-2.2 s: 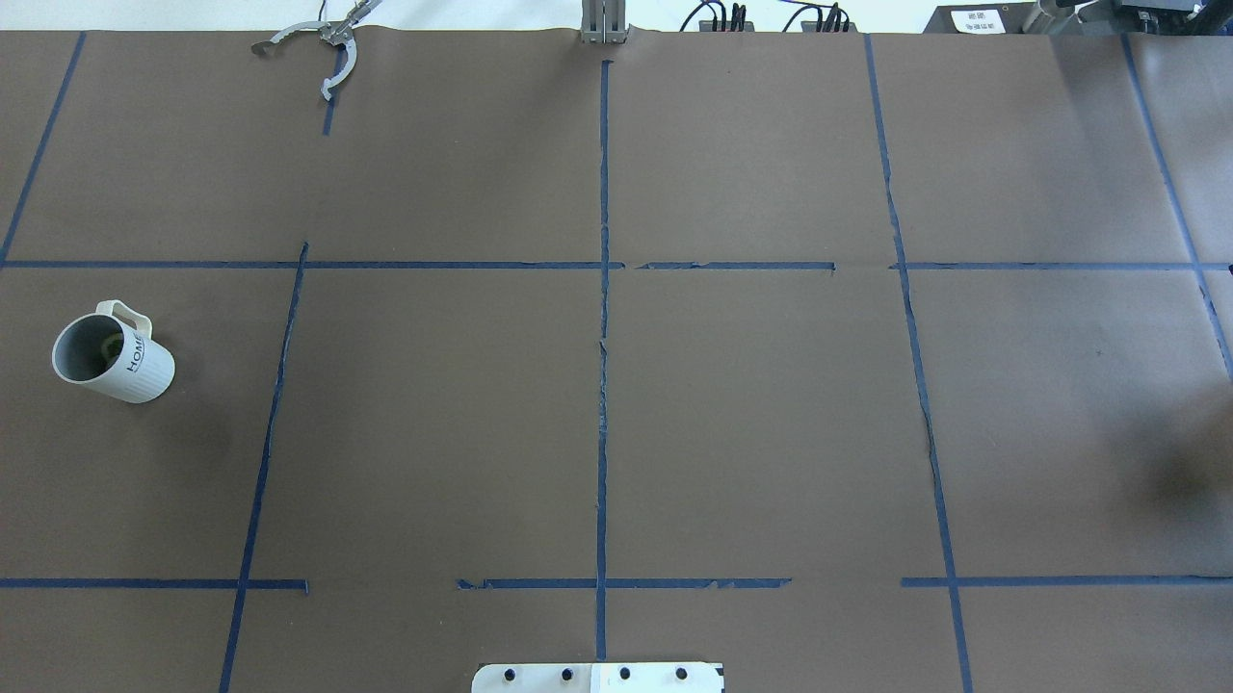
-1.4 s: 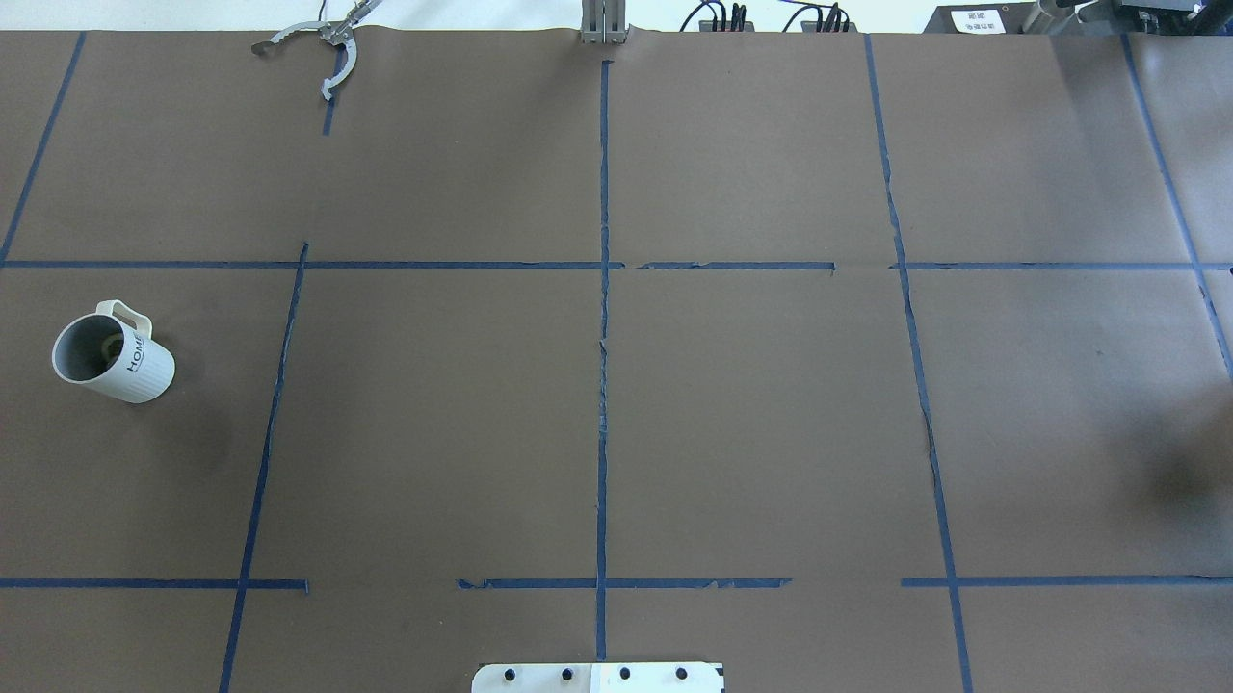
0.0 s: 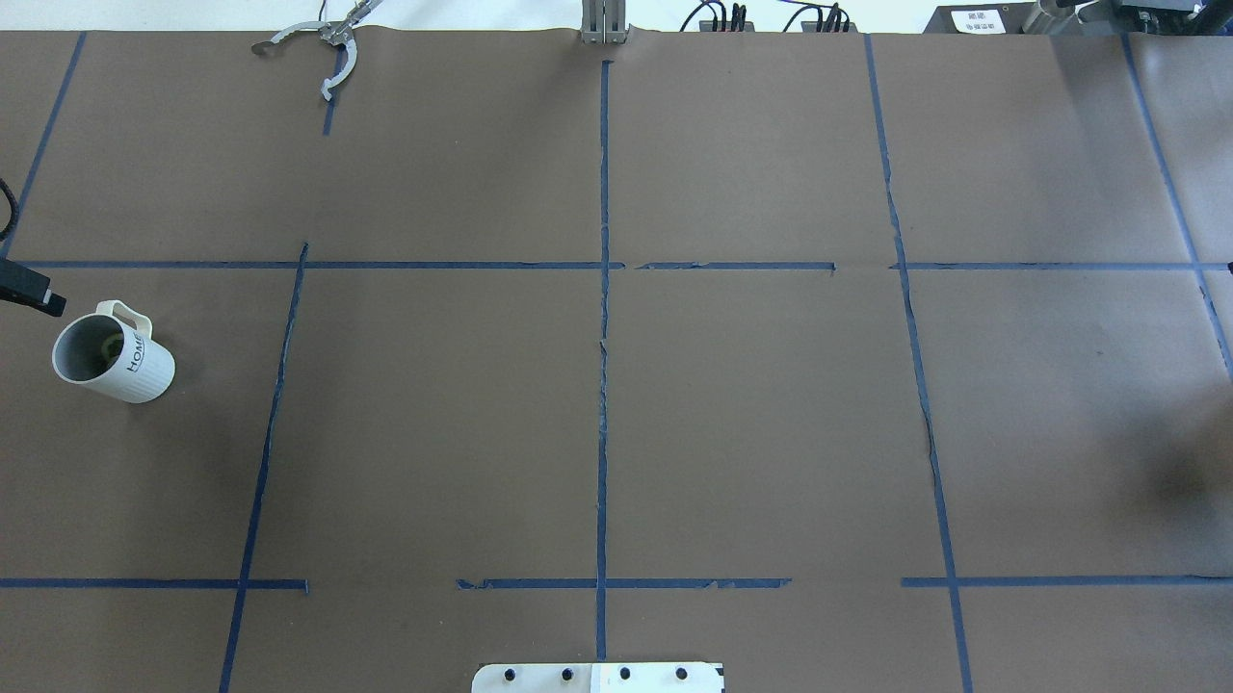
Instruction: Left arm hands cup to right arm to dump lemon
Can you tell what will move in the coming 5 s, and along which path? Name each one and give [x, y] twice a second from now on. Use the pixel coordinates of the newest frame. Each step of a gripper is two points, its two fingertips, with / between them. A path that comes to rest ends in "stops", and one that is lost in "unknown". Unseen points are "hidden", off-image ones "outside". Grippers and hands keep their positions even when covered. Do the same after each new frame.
white mug: [114, 356] [114, 356] [120, 357] [131, 358] [196, 297] [320, 222] [439, 189] [549, 156] [628, 179] [673, 221] [690, 248]
lemon slice: [114, 350] [114, 350] hidden hidden hidden [322, 214] [439, 182] [548, 148] [628, 169] [673, 213] [690, 242]
robot's left gripper: outside/[61, 310] [23, 350]/[91, 349] [52, 378]/[116, 378] [90, 376]/[107, 376] [151, 295]/[155, 294] [285, 237]/[289, 236] [410, 230]/[414, 228] [519, 175]/[522, 173] [601, 188]/[605, 185] [645, 246]/[648, 244] [659, 273]/[662, 271]
robot's right gripper: outside outside outside outside [1199, 265]/outside [1015, 253]/[1081, 252] [859, 223]/[926, 219] [728, 255]/[803, 238] [663, 293]/[744, 267] [645, 293]/[727, 266] [643, 292]/[726, 264]

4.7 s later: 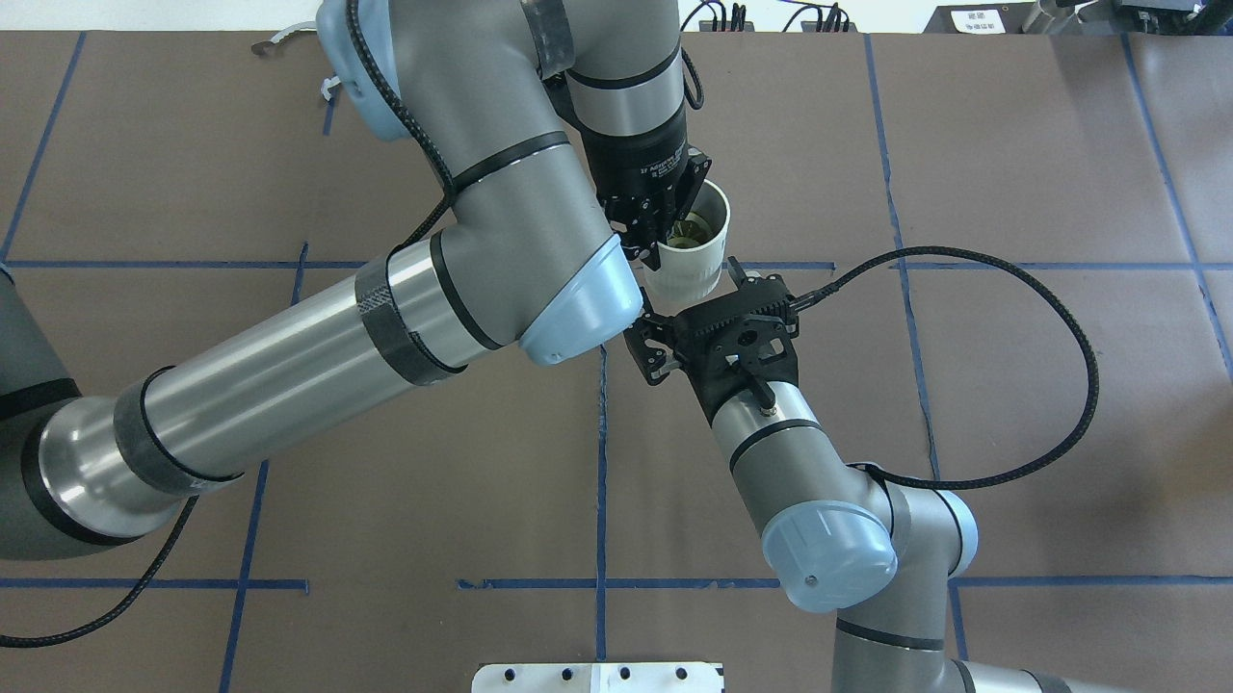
white mug: [686, 241] [692, 252] [692, 254] [693, 256] [691, 261] [707, 254] [843, 198] [1015, 156] [1194, 150] hidden hidden
lemon slice: [686, 235] [692, 247] [692, 252] [695, 254] [692, 258] [707, 256] hidden hidden hidden hidden hidden
robot's left gripper: [653, 262]/[657, 259] [657, 278]/[660, 276] [654, 282]/[658, 279] [658, 285]/[662, 282] [638, 299]/[686, 261] [602, 236]/[683, 167] [540, 185]/[619, 116] [504, 183]/[583, 116] [478, 172]/[557, 108] stops
robot's right gripper: [644, 292]/[726, 264] [643, 292]/[725, 264] [647, 289]/[729, 262] [647, 287]/[726, 261] [645, 291]/[718, 267] [664, 287]/[737, 264] [774, 229]/[844, 226] [935, 175]/[997, 181] [1135, 168]/[1182, 190] outside outside

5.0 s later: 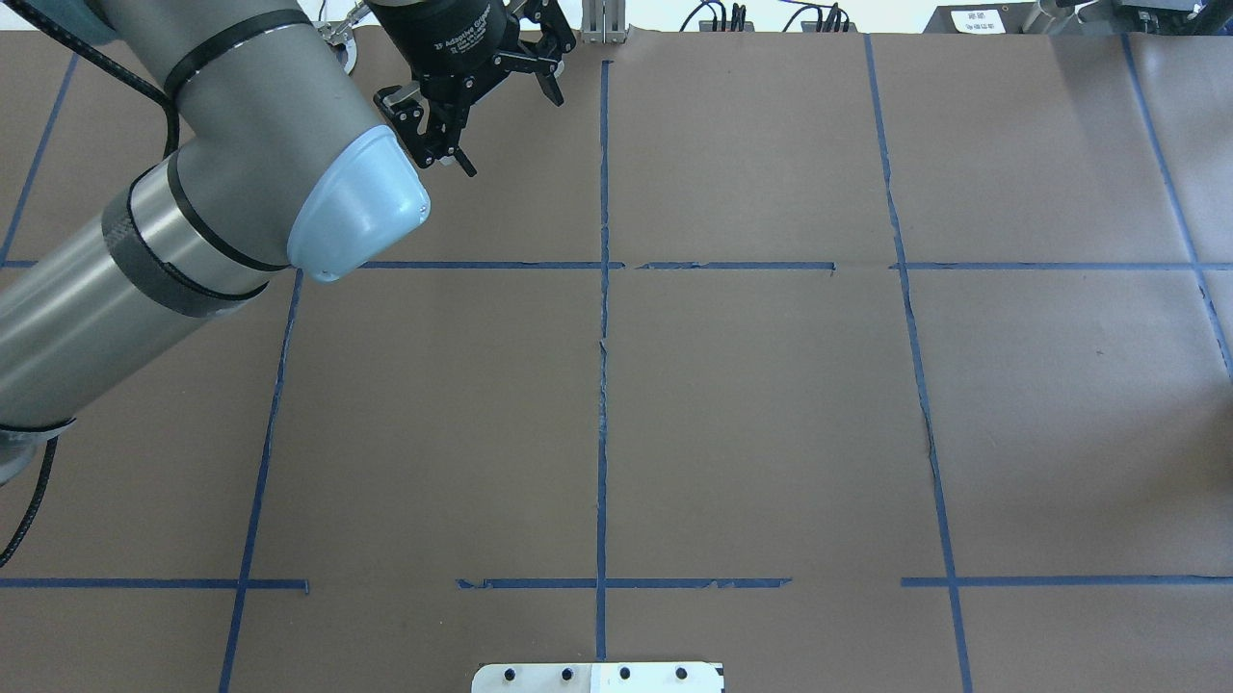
white mug: hidden hidden hidden hidden hidden hidden hidden [1213, 114] [1102, 77] [977, 98] [844, 152]
robot's left gripper: [473, 167]/[551, 103] [474, 166]/[553, 101] [477, 163]/[556, 99] [477, 163]/[556, 98] [478, 161]/[558, 95] [477, 159]/[557, 93] [475, 159]/[555, 93] [479, 150]/[559, 84] [517, 126]/[600, 60] [551, 118]/[635, 63] [590, 122]/[677, 70]
robot's right gripper: outside outside outside outside outside outside outside [1218, 60]/[1177, 134] [1045, 45]/[1051, 105] [861, 96]/[911, 126] [741, 179]/[809, 183]

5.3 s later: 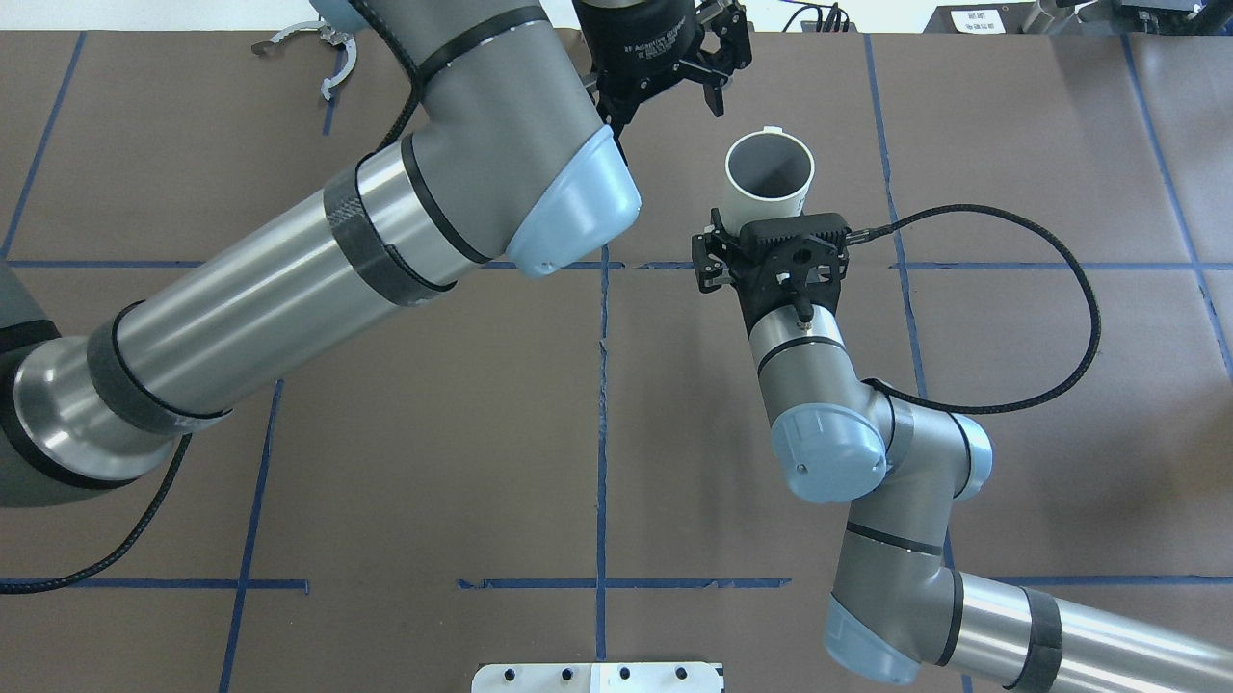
white mug: [767, 183] [740, 211] [732, 216] [728, 215] [724, 214] [721, 208] [719, 199] [617, 154] [487, 124] [307, 172] [187, 249]
robot's left gripper: [622, 155]/[709, 108] [644, 197]/[729, 155] [650, 220]/[731, 181] [662, 226]/[722, 196] [667, 227]/[713, 205] [679, 223]/[684, 220] [677, 211]/[682, 209] [611, 132]/[616, 130] [439, 124]/[444, 122] [267, 167]/[271, 167] [114, 265]/[118, 265]
robot's right gripper: [718, 213]/[789, 206] [699, 241]/[771, 228] [695, 242]/[767, 227] [686, 237]/[759, 223] [685, 235]/[758, 222] [685, 236]/[761, 221] [688, 255]/[768, 239] [690, 276]/[767, 258] [730, 233]/[805, 216] [800, 165]/[874, 152] [911, 106]/[986, 100]

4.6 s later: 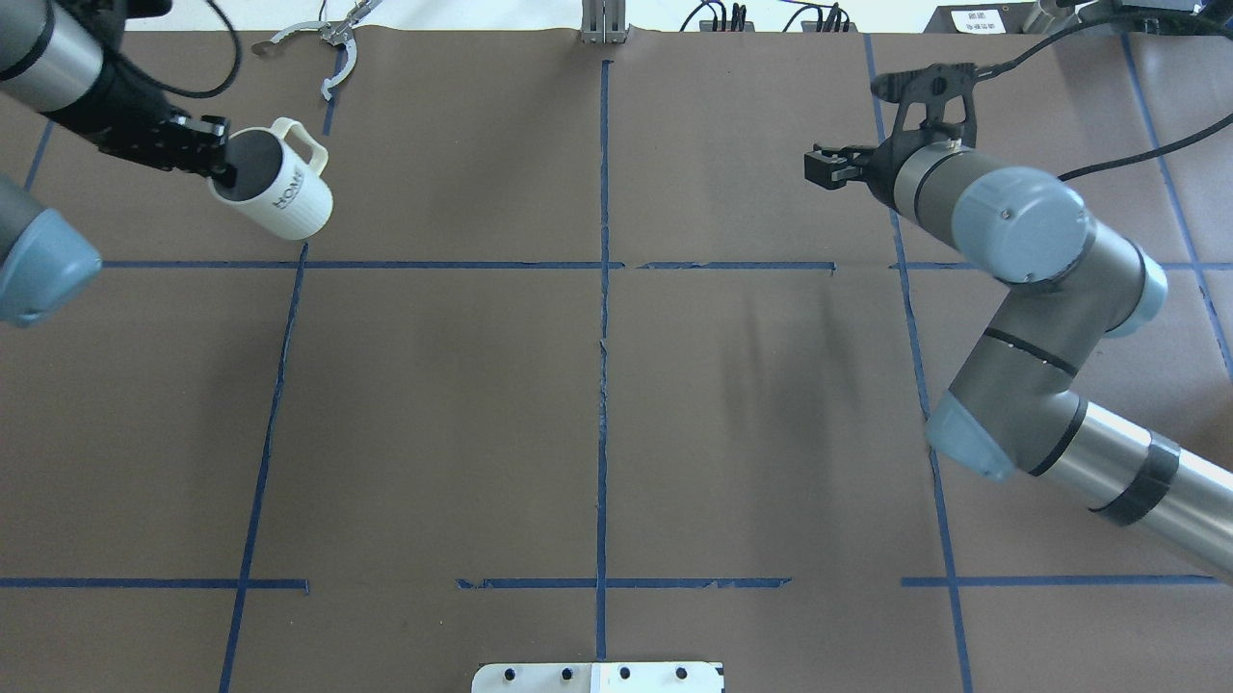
white mug: [274, 181] [167, 264] [98, 326] [102, 343] stops
robot's left gripper: [232, 182]/[236, 182] [94, 284]/[98, 284] [52, 327]/[56, 326] [44, 337]/[54, 334] [21, 325]/[74, 312] outside/[4, 257] outside outside outside outside outside
robot's right gripper: [819, 152]/[893, 140] [930, 100]/[1004, 94] [962, 107]/[1036, 103] [971, 112]/[1044, 109] [1077, 75]/[1153, 72] outside outside outside outside outside outside

